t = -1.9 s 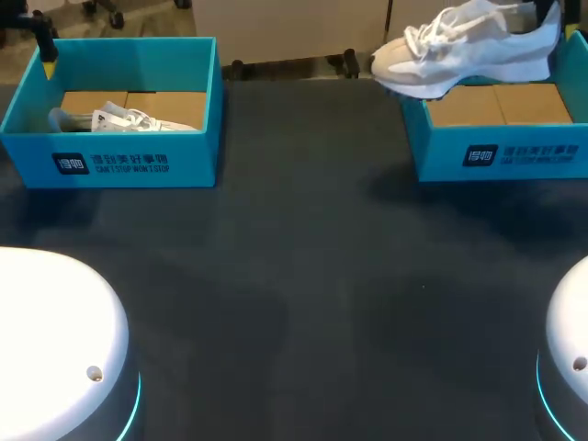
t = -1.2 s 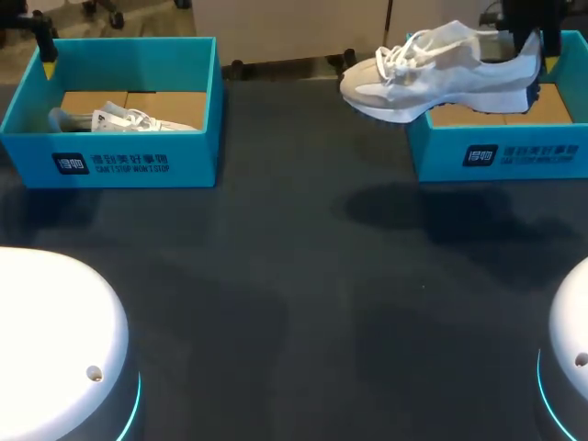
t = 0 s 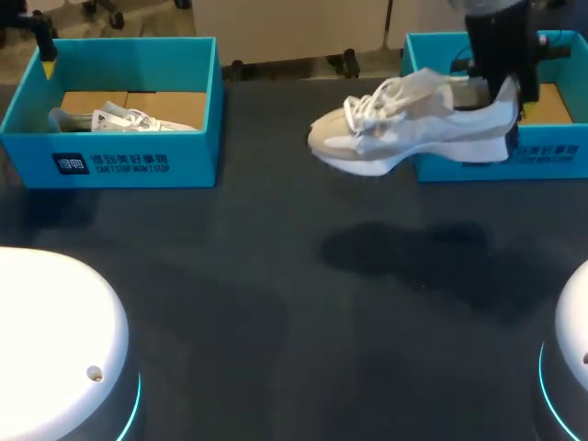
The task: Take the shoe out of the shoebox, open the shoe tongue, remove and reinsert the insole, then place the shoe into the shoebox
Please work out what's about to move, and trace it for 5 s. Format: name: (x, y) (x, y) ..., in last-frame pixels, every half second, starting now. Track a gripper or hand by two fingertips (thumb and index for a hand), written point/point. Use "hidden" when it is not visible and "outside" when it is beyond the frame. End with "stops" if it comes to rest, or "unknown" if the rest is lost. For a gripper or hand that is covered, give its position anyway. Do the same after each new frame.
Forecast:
white and beige sneaker: (414, 125) (372, 173) (332, 189) (307, 213) (282, 237) (263, 259) (268, 279) (269, 287) (274, 297) stops
robot's right gripper: (513, 118)/(523, 117) (475, 160)/(485, 159) (439, 179)/(449, 178) (437, 188)/(448, 187) (392, 197)/(402, 196) (358, 234)/(368, 232) (359, 252)/(368, 250) (355, 260)/(363, 259) (355, 273)/(364, 271) (328, 260)/(374, 253) (337, 224)/(392, 223)

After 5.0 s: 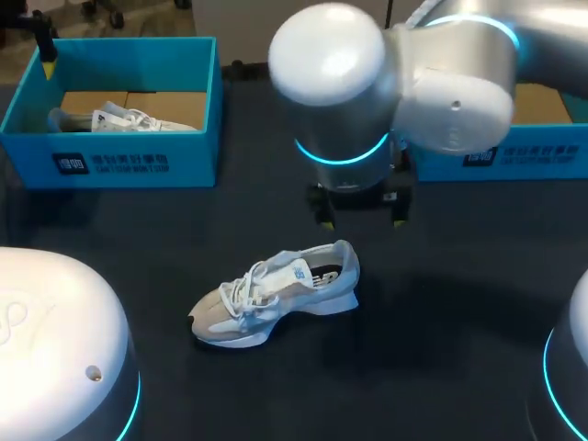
robot's right gripper: (337, 224)/(392, 223) (346, 225)/(398, 202) (350, 228)/(392, 195) (352, 230)/(385, 193) (395, 243)/(405, 203) (423, 257)/(420, 217) (438, 268)/(428, 227) (442, 266)/(435, 224) (443, 267)/(437, 223) (440, 290)/(435, 244) (433, 296)/(430, 251)

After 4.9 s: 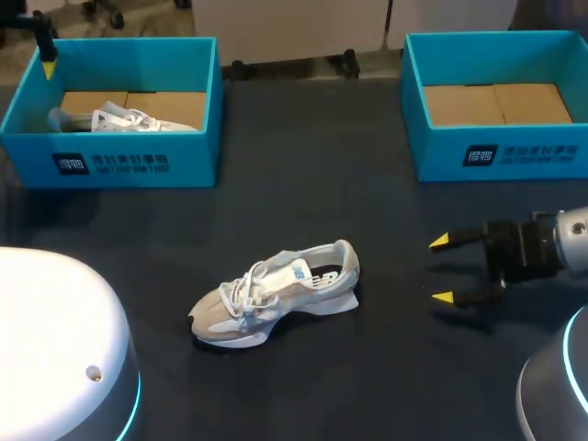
white and beige sneaker: (274, 295) (274, 295) (274, 295) (274, 295) (274, 295) (274, 295) (274, 295) (272, 293) (284, 289) (296, 289) (308, 288)
hand on the left: outside outside outside (152, 53)/(144, 72) (148, 42)/(149, 73) (146, 46)/(141, 75) (212, 53)/(199, 88) (220, 78)/(206, 86) (218, 100)/(202, 110) stops
hand on the right: outside outside outside outside outside (390, 14)/(424, 25) (407, 90)/(427, 96) (406, 88)/(428, 99) (410, 99)/(432, 113) stops
robot's right gripper: (435, 296)/(433, 252) (433, 295)/(430, 251) (418, 292)/(416, 249) (392, 283)/(384, 242) (370, 286)/(358, 248) (355, 296)/(342, 258) (338, 302)/(325, 264) (328, 306)/(317, 271) (338, 305)/(331, 269) (362, 303)/(359, 266) (369, 310)/(366, 274)

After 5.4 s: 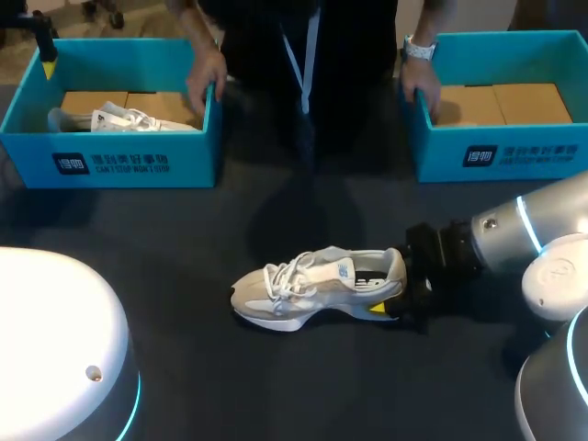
hand on the left: (219, 99)/(202, 115) (219, 99)/(202, 115) (219, 99)/(202, 115) (219, 99)/(202, 115) (218, 100)/(202, 114) (218, 101)/(201, 114) (218, 101)/(201, 114) (218, 99)/(201, 112) (220, 90)/(202, 102) (220, 85)/(202, 96) (219, 86)/(202, 95)
robot's left gripper: (46, 76)/outside (46, 76)/outside (38, 79)/outside (54, 96)/(5, 115) (85, 113)/(56, 142) (107, 135)/(98, 165) (109, 132)/(108, 162) (123, 139)/(149, 163) (152, 166)/(199, 175) (193, 185)/(245, 187) (236, 199)/(289, 205)

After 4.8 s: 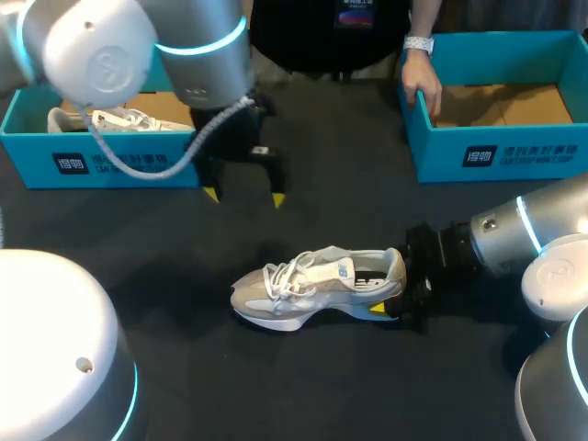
hand on the left: (219, 86)/(202, 96) (219, 86)/(202, 94) (219, 86)/(202, 95) outside outside outside outside outside (218, 96)/(202, 110) (218, 96)/(202, 108) outside
robot's left gripper: (224, 197)/(276, 201) (239, 198)/(292, 203) (246, 212)/(301, 213) (284, 228)/(339, 229) (307, 246)/(360, 249) (313, 261)/(363, 267) (305, 268)/(353, 275) (292, 264)/(338, 274) (303, 261)/(332, 266) (308, 254)/(310, 254) (266, 263)/(268, 264)

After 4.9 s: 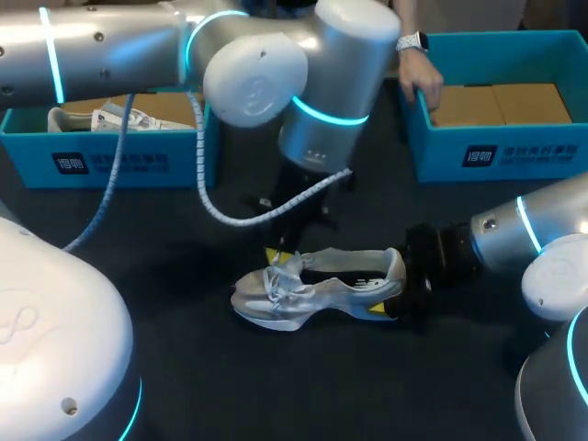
hand on the right: (411, 101)/(432, 110) (411, 102)/(432, 111) (411, 102)/(433, 113) (396, 80)/(413, 84) (382, 58)/(394, 56) outside outside outside outside outside outside
robot's left gripper: (276, 260)/(278, 261) (253, 283)/(256, 283) (240, 287)/(257, 290) (229, 267)/(277, 280) (249, 243)/(293, 269) (275, 211)/(303, 250) (340, 207)/(355, 250) (354, 235)/(357, 251) (353, 244)/(354, 244) (348, 270)/(348, 271) (352, 286)/(352, 286)

